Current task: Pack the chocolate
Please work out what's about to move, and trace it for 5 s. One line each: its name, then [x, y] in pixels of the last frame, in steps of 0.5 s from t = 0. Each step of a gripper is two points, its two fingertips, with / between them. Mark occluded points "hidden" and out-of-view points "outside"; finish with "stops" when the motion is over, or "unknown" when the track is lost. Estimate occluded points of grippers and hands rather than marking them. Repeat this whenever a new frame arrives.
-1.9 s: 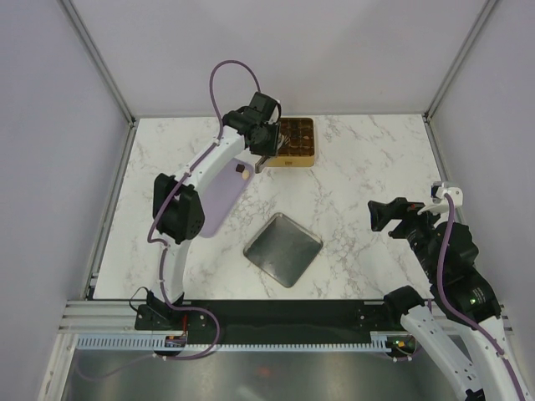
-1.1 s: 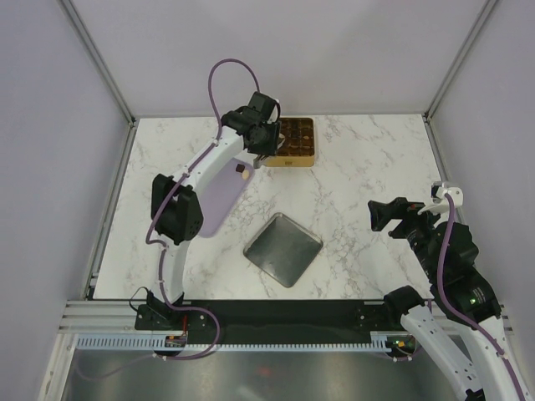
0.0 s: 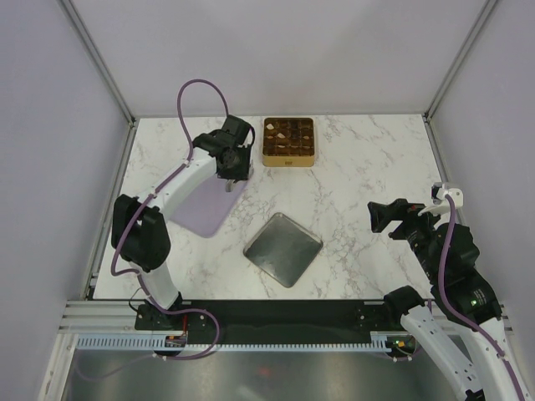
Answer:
metal tongs: [239, 176] [238, 183] [237, 188] [235, 187] [236, 179] [259, 155] [278, 151] [274, 151] [271, 151] [259, 155] [240, 164]
white chocolate piece: hidden hidden hidden hidden hidden [272, 136] [293, 133] [294, 138] [295, 142] stops
robot's left gripper: [232, 178]/[244, 179] [232, 185]/[242, 186] [231, 188]/[239, 188] [228, 189]/[237, 189] [227, 182]/[236, 182] [257, 152]/[265, 152] [275, 155]/[283, 156] [277, 156]/[286, 158] [275, 155]/[286, 157] [246, 157]/[257, 158] [220, 175]/[232, 176]

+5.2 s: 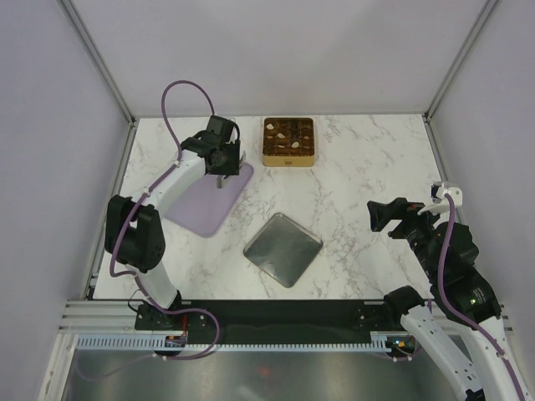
metal tongs: [231, 169] [230, 170] [229, 175] [227, 181] [237, 168] [277, 147] [285, 149] [292, 151] [290, 153] [264, 175] [223, 184]
dark chocolate piece: hidden hidden hidden hidden [249, 149] [293, 125] hidden hidden hidden [306, 145] [306, 145]
robot's left gripper: [223, 172]/[236, 172] [222, 173]/[234, 173] [223, 177]/[233, 177] [222, 182]/[230, 182] [229, 173]/[237, 173] [269, 149]/[276, 150] [285, 150]/[292, 151] [287, 154]/[296, 156] [285, 155]/[296, 157] [260, 173]/[271, 175] [221, 196]/[233, 197]
robot's right gripper: [370, 202]/[399, 203] [371, 202]/[399, 203] [371, 202]/[400, 203] [372, 202]/[400, 204] [372, 202]/[400, 204] [371, 202]/[400, 204] [370, 201]/[399, 203] [368, 200]/[397, 202] [368, 200]/[396, 202] [358, 205]/[385, 207] [358, 210]/[384, 212]

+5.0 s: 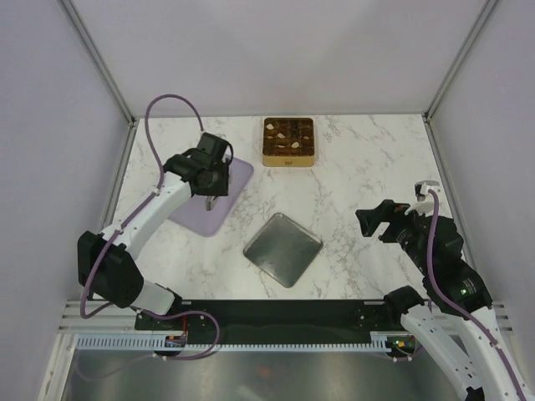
metal tongs: [219, 185] [208, 167] [301, 183] [338, 188] [341, 189] [338, 191] [337, 196] stops
robot's left gripper: [212, 192]/[223, 192] [202, 170]/[214, 169] [292, 186]/[302, 188] [333, 190]/[343, 192] [331, 192]/[347, 194] [323, 194]/[345, 198] [323, 186]/[347, 191] [286, 218]/[307, 226] [300, 252]/[313, 262] [302, 261]/[309, 267] [308, 265]/[308, 265]
robot's right gripper: [358, 211]/[384, 212] [361, 212]/[387, 213] [385, 200]/[412, 203] [398, 200]/[426, 204] [401, 201]/[430, 206] [401, 200]/[431, 205] [398, 202]/[427, 208] [381, 208]/[409, 212] [376, 213]/[403, 217] [376, 213]/[403, 217] [372, 182]/[399, 186]

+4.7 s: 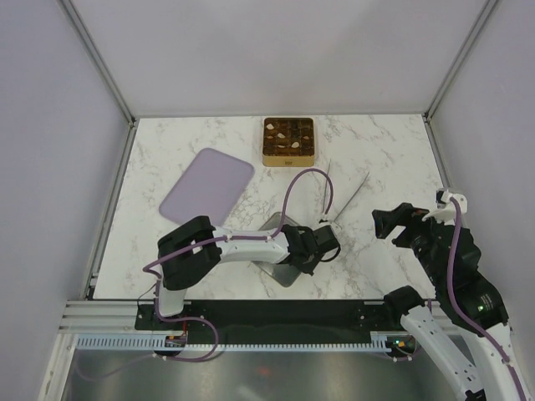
bear-print tin lid with silver underside: [283, 249] [279, 235] [272, 234] [273, 235] [272, 229] [266, 215] [266, 168] [279, 116] [284, 117] [285, 128] [286, 133]
robot's left gripper: [307, 266]/[307, 266] [305, 239]/[305, 239] [277, 241]/[277, 241] [280, 243]/[280, 243] [283, 231]/[283, 231] [269, 184]/[271, 184] [202, 138]/[227, 132] [207, 168]/[231, 161] [208, 166]/[233, 160] [210, 166]/[234, 160] [231, 154]/[245, 148]
robot's right gripper: [375, 211]/[402, 215] [351, 153]/[381, 146] [306, 215]/[305, 182] [305, 229]/[299, 197] [298, 233]/[291, 206] [290, 215]/[289, 210] [282, 161]/[284, 158] [295, 115]/[297, 117] [300, 122]/[301, 124] [301, 131]/[302, 133] [302, 136]/[303, 138]

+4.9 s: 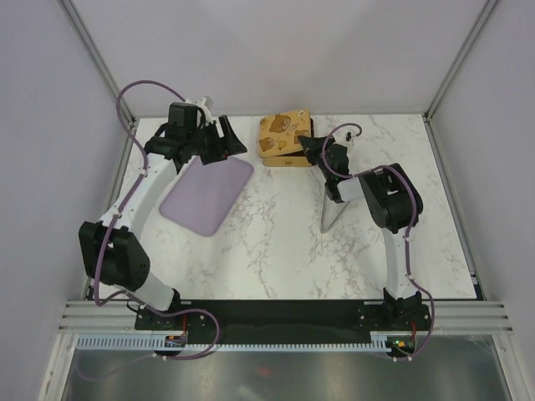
robot's left gripper: [227, 157]/[245, 150] [247, 151]/[253, 148] [253, 151]/[259, 148] [258, 146]/[264, 143] [261, 148]/[265, 146] [263, 149]/[266, 147] [263, 149]/[266, 146] [264, 149]/[268, 146] [255, 152]/[261, 148] [230, 138]/[240, 133] [214, 166]/[228, 163]
robot's right gripper: [301, 136]/[302, 139] [307, 134]/[308, 136] [308, 135]/[309, 137] [306, 135]/[306, 137] [304, 137]/[304, 139] [307, 140]/[308, 146] [314, 137]/[316, 147] [322, 132]/[329, 142] [312, 133]/[323, 139] [311, 138]/[321, 142] [299, 105]/[299, 105]

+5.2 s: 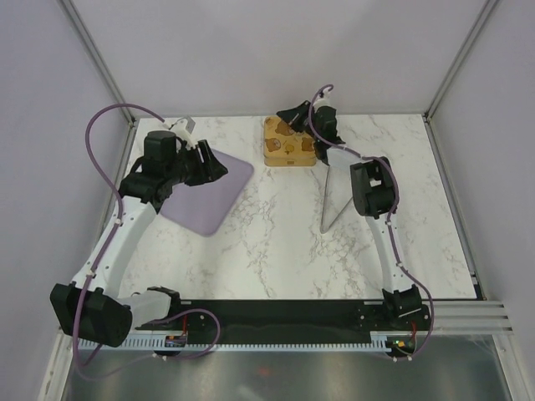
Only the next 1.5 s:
robot's right gripper: [280, 113]/[280, 113] [279, 121]/[279, 121] [298, 100]/[313, 103] [347, 168]/[375, 168]

